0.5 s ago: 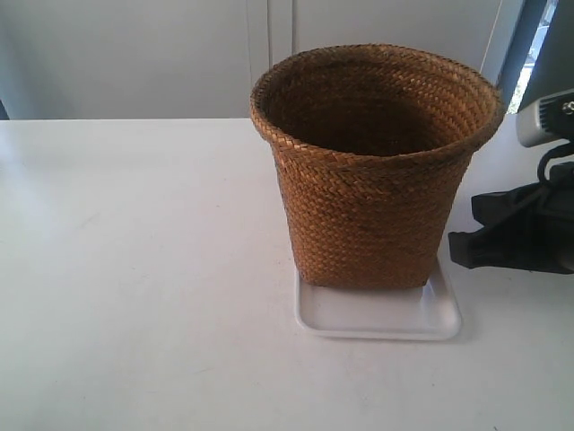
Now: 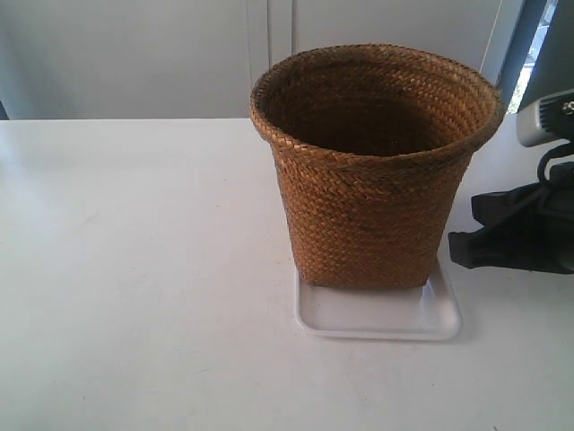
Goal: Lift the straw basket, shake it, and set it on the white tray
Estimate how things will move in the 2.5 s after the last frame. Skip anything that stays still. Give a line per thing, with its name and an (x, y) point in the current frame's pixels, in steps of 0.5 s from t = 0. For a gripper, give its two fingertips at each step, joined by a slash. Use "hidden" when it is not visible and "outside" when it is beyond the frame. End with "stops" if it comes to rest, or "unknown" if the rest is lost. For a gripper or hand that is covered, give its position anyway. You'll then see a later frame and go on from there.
robot's right gripper: (478, 207)/(478, 207) (482, 214)/(482, 214) outside outside stops

